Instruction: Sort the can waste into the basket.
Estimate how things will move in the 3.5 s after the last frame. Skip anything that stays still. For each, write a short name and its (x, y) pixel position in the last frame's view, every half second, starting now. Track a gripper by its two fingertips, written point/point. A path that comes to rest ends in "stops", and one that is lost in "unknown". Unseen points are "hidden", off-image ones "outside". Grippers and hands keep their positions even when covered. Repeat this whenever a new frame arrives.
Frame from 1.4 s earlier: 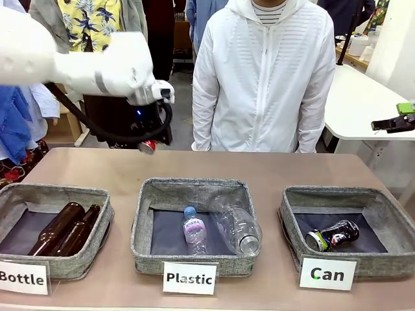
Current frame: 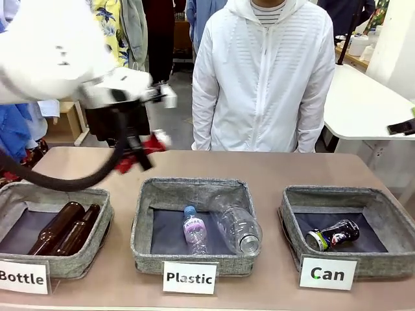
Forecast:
crushed red can: (141, 153) (309, 157) (348, 200) (342, 210) (337, 221) (332, 230) stops
crushed black can: (333, 236) (333, 236) (333, 236) (336, 240) (339, 243) stops
robot's left gripper: (163, 166)/(163, 166) (318, 175)/(318, 175) (352, 217)/(348, 208) (351, 207)/(344, 191) (344, 196)/(333, 173) (250, 155)/(239, 138) (118, 146)/(110, 149) (71, 162)/(69, 179)
robot's right gripper: (396, 133)/outside outside outside outside outside outside (301, 164)/(309, 151) (298, 171)/(304, 159)

